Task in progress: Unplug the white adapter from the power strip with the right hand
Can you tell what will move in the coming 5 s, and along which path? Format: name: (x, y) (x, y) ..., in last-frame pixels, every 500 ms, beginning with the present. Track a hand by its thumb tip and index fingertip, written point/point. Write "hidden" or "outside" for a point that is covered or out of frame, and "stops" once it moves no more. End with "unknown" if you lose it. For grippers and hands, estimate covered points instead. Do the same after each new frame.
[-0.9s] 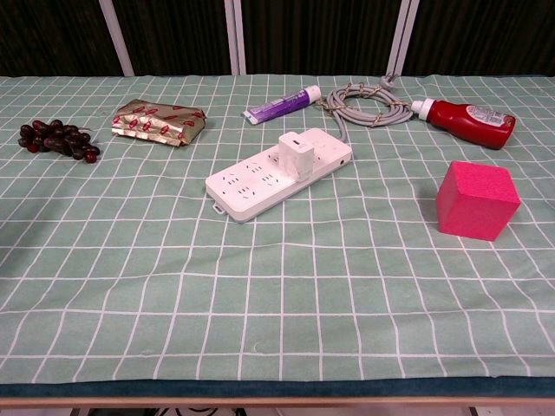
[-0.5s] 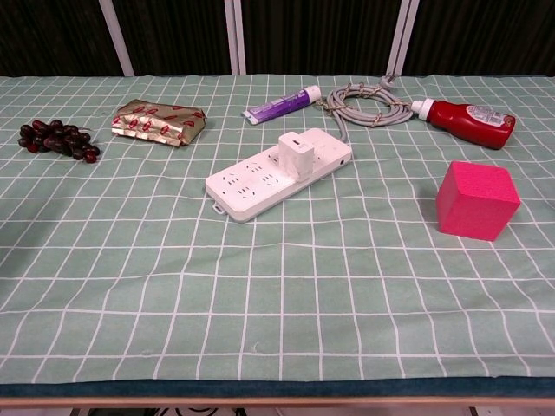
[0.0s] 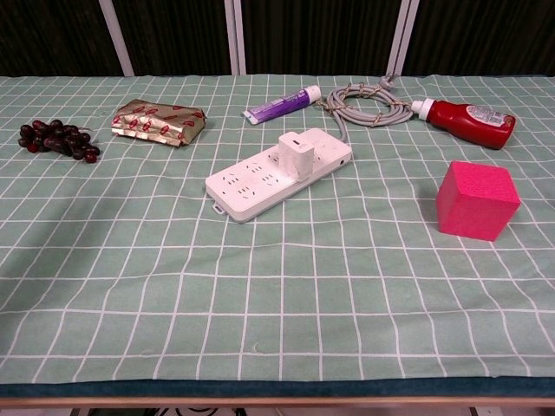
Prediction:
left robot hand: outside (87, 160)/(142, 106) (186, 193)/(234, 152) (220, 215)/(264, 179) (220, 222)/(263, 185) (216, 228)/(258, 190) (214, 229)/(257, 192) (214, 226)/(256, 190) stops
right robot hand: outside outside outside (502, 92)/(488, 2) (403, 116)/(353, 22) (365, 148)/(321, 78) (331, 169)/(292, 114) (310, 174)/(275, 124) (309, 182)/(275, 135) (305, 184)/(279, 138) (301, 180)/(280, 139)

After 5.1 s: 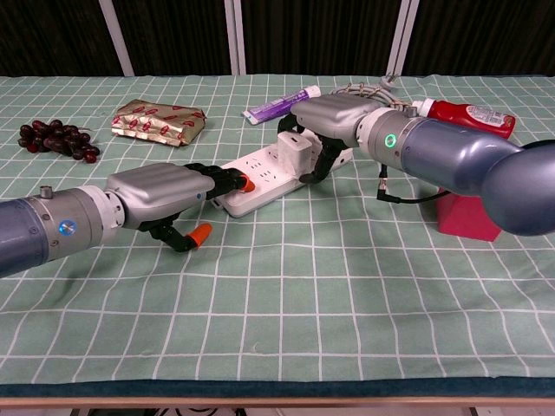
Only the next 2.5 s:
white adapter: (294, 153) (294, 154) (293, 136) (309, 107) (354, 120) (393, 171)
left robot hand: (211, 225)/(253, 189) (209, 226)/(252, 190) (209, 227)/(251, 190) (201, 191)/(239, 136) (135, 119)/(140, 39) (49, 90)/(17, 13)
right robot hand: (300, 179)/(280, 139) (299, 180)/(280, 140) (297, 162)/(280, 120) (313, 136)/(295, 88) (365, 145)/(340, 86) (416, 185)/(379, 120)

